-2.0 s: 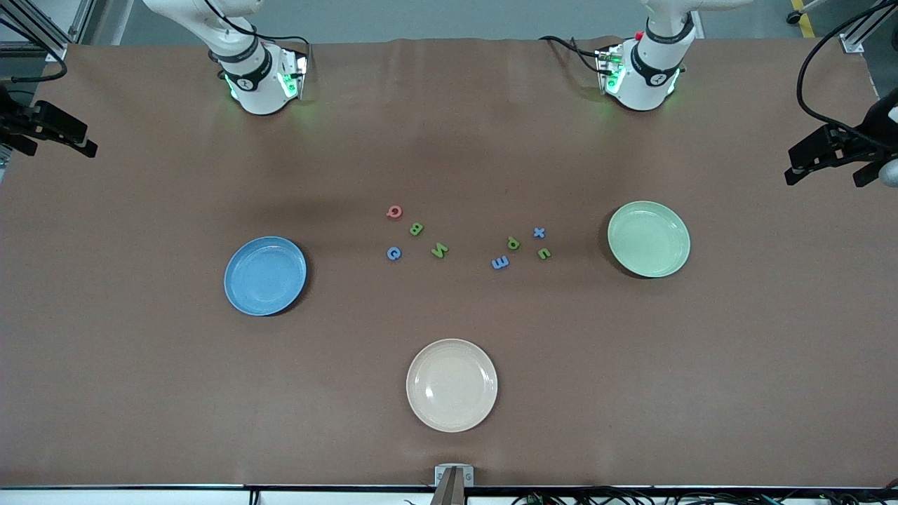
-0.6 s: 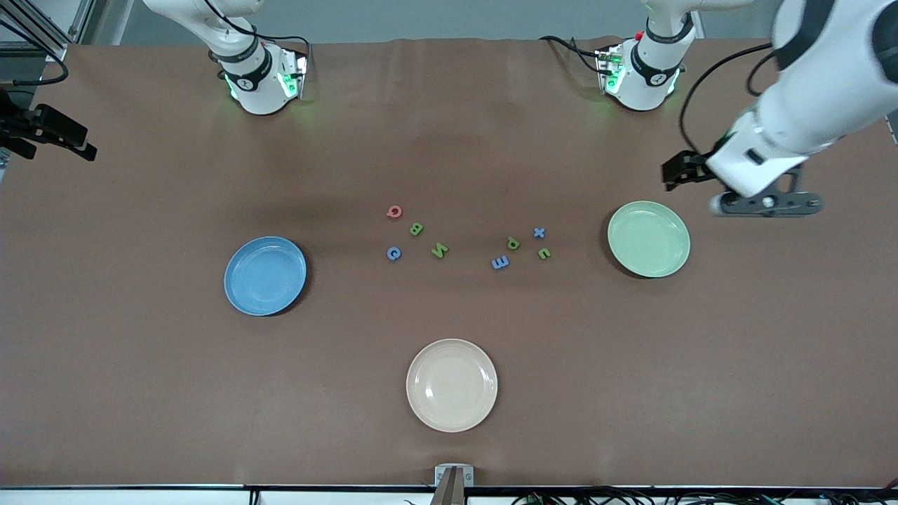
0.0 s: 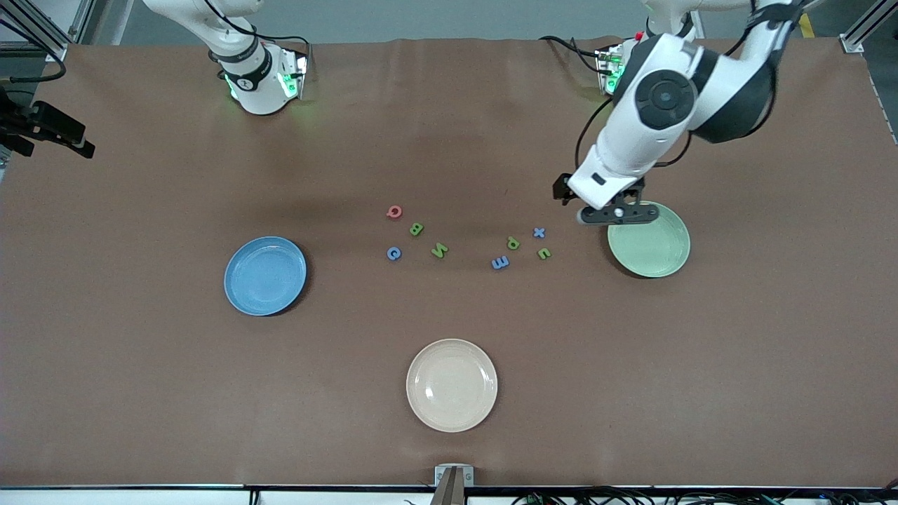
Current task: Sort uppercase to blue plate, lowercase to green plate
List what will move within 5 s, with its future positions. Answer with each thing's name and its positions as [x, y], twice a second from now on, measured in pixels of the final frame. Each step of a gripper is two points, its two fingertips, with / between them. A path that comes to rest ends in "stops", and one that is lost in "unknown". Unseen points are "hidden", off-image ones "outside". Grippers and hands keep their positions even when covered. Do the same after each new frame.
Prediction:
robot's left gripper: [564, 202]/[608, 201] [533, 219]/[571, 219] [525, 233]/[560, 232] [527, 236]/[557, 235] [530, 236]/[553, 235] [530, 236]/[548, 236] [531, 236]/[543, 235] [534, 238]/[544, 237] [560, 236]/[571, 235] [610, 234]/[621, 234] [621, 229]/[632, 229]
robot's right gripper: [35, 152]/[92, 153] [36, 167]/[92, 169] [85, 213]/[134, 216] [171, 211]/[214, 227] [276, 232]/[312, 253] [338, 247]/[368, 270] [351, 255]/[379, 276] [366, 254]/[392, 273] [377, 251]/[397, 267] stops

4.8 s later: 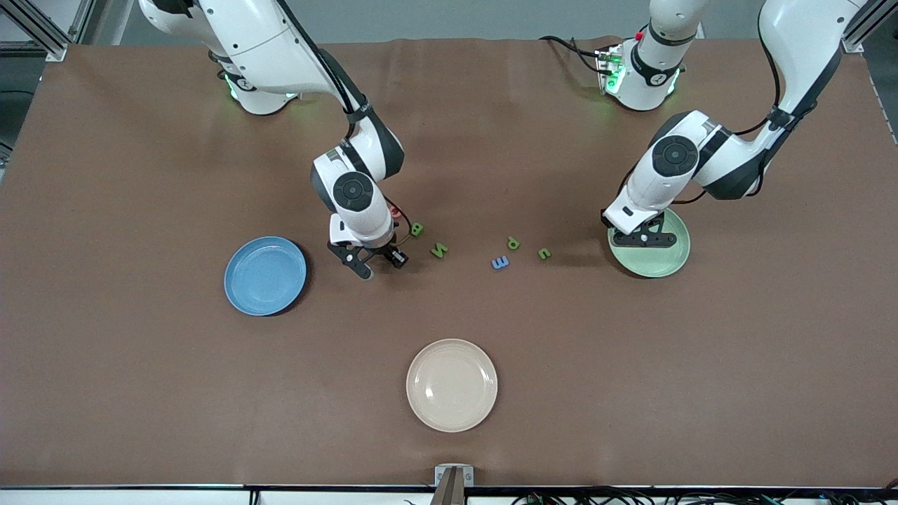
blue letter G: [394, 254] hidden hidden hidden hidden hidden hidden [283, 268] stops
robot's left gripper: [617, 231]/[628, 231] [626, 228]/[636, 228] [624, 224]/[635, 225] [614, 227]/[646, 229] [584, 233]/[621, 235] [540, 235]/[576, 228] [528, 252]/[559, 239] [531, 260]/[558, 247] [532, 261]/[551, 252] [536, 260]/[545, 256] [550, 261]/[559, 257]
robot's right gripper: [382, 251]/[397, 264] [388, 252]/[399, 261] [380, 257]/[390, 265] [324, 270]/[335, 276] [267, 271]/[280, 275] [263, 266]/[283, 273] [259, 253]/[293, 269] [324, 225]/[354, 246] [364, 212]/[391, 235] [369, 212]/[395, 235] [371, 217]/[395, 238]

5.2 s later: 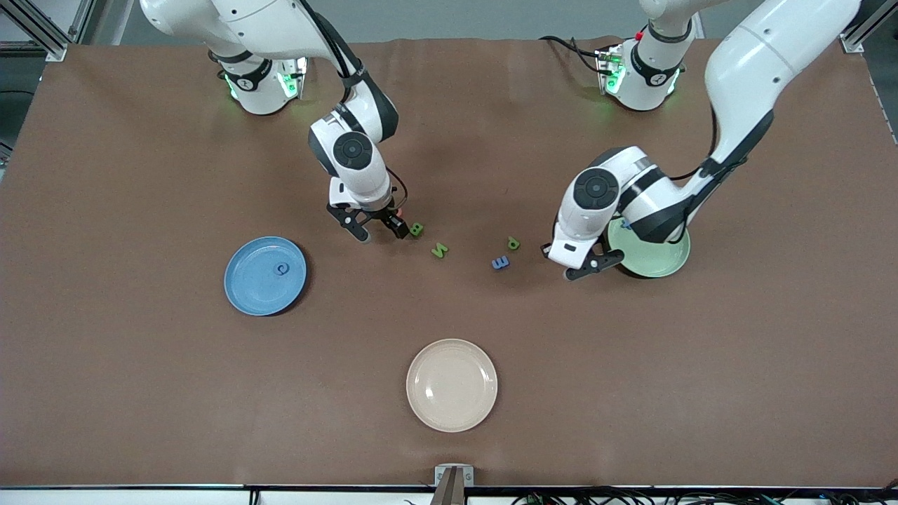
red letter Q: [394, 212] [394, 212] [394, 212] [394, 212] hidden hidden hidden hidden hidden [260, 265] [260, 265]
robot's left gripper: [560, 256]/[570, 252] [605, 238]/[615, 236] [638, 232]/[649, 231] [642, 228]/[652, 228] [641, 226]/[652, 226] [639, 226]/[649, 225] [634, 226]/[657, 226] [604, 233]/[641, 233] [535, 239]/[570, 227] [505, 244]/[537, 229] [497, 245]/[526, 232]
robot's right gripper: [375, 213]/[399, 235] [378, 207]/[402, 228] [385, 206]/[405, 222] [390, 208]/[399, 216] [364, 217]/[374, 226] [304, 238]/[316, 244] [250, 254]/[262, 259] [251, 263]/[266, 269] [250, 256]/[281, 271] [334, 229]/[365, 246] [373, 218]/[403, 234]

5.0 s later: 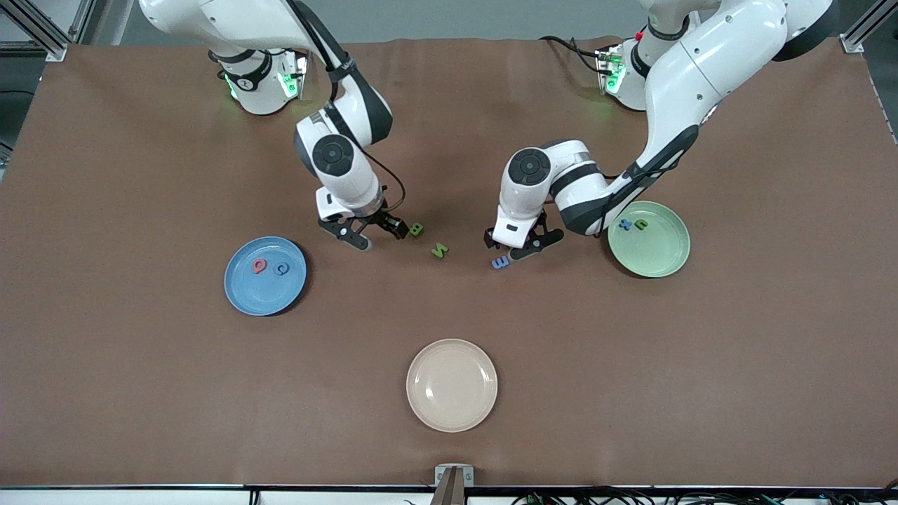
robot's left gripper: [497, 245]/[526, 232] [500, 246]/[523, 235] [502, 245]/[520, 237] [504, 249]/[522, 241] [507, 248]/[517, 243] [507, 249]/[517, 244] [527, 262]/[538, 258] [583, 252]/[595, 249] [630, 244]/[641, 243] [658, 243]/[670, 242] [658, 236]/[670, 235]
robot's right gripper: [370, 219]/[400, 235] [399, 215]/[428, 231] [405, 217]/[430, 231] [407, 224]/[426, 234] [408, 230]/[421, 237] [406, 237]/[414, 242] [363, 246]/[371, 251] [302, 260]/[311, 264] [275, 264]/[284, 268] [275, 268]/[283, 271] [269, 269]/[290, 277]

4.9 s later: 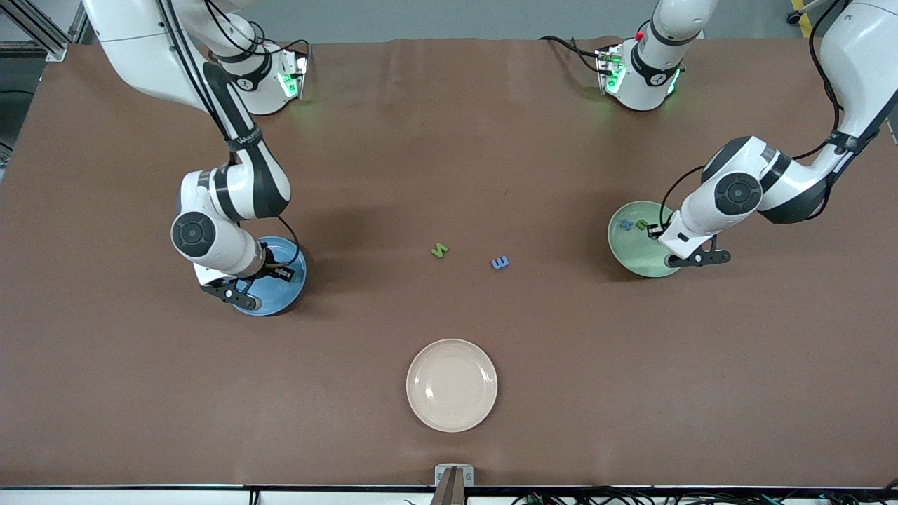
robot's left gripper: [660, 238]/[671, 236] [656, 231]/[667, 230] [654, 232]/[667, 231] [630, 239]/[665, 236] [553, 238]/[589, 230] [500, 254]/[532, 241] [487, 265]/[519, 252] [487, 267]/[518, 255] [488, 269]/[514, 258] [490, 269]/[508, 262] [492, 269]/[506, 264]
robot's right gripper: [272, 270]/[287, 276] [268, 264]/[301, 279] [347, 246]/[377, 265] [409, 238]/[437, 258] [426, 237]/[453, 256] [428, 237]/[454, 255] [426, 243]/[450, 257] [430, 250]/[442, 257] [402, 256]/[413, 263] [342, 268]/[355, 273] [291, 279]/[304, 283]

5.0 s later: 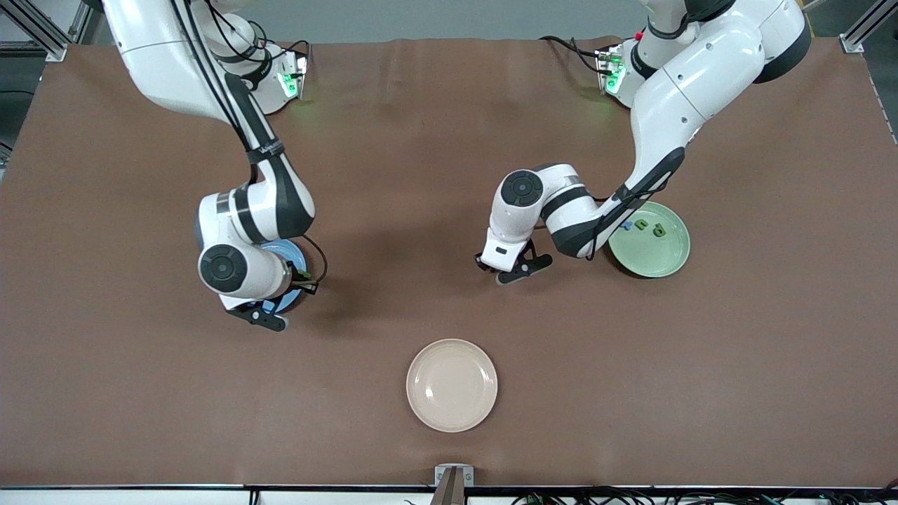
robot's left gripper: [492, 269]/[505, 263] [511, 270]/[525, 264] [560, 252]/[575, 247] [611, 247]/[627, 245] [642, 257]/[659, 256] [641, 258]/[657, 257] [636, 258]/[661, 257] [633, 265]/[670, 263] [621, 265]/[657, 265] [627, 255]/[663, 259] [639, 245]/[676, 250]
robot's right gripper: [294, 278]/[307, 283] [262, 287]/[275, 290] [256, 286]/[269, 289] [251, 282]/[270, 287] [218, 270]/[257, 278] [164, 263]/[209, 271] [97, 253]/[145, 258] [75, 233]/[126, 237] [59, 232]/[111, 236] [56, 229]/[109, 234] [50, 210]/[104, 215]

